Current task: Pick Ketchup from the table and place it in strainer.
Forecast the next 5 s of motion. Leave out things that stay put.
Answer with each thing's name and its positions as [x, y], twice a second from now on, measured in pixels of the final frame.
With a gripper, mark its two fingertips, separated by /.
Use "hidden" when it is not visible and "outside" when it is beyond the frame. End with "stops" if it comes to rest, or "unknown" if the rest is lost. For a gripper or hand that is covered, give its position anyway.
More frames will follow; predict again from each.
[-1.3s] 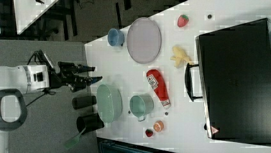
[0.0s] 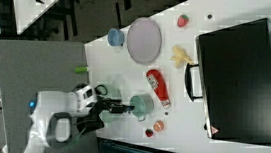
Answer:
red ketchup bottle: [158, 87] [158, 87] [158, 87] [158, 86] [156, 85] [150, 84] [127, 88] [103, 93] [92, 99] [97, 105] [100, 109]
black robot gripper: [134, 108]/[129, 108] [145, 99]/[140, 99] [155, 90]/[150, 89] [162, 88]/[157, 88] [163, 89]/[158, 88] [157, 87]/[152, 86] [133, 91]/[128, 90] [107, 96]/[102, 95] [95, 102]/[91, 101] [99, 109]/[94, 108] [100, 107]/[95, 103]

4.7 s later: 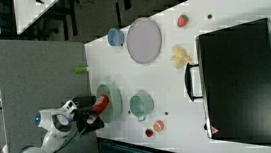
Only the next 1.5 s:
red ketchup bottle: [99, 108] [102, 109] [105, 110] [108, 111]
black robot gripper: [100, 112]/[96, 111] [100, 102]/[94, 97] [101, 91]/[92, 83] [101, 81]/[89, 69]

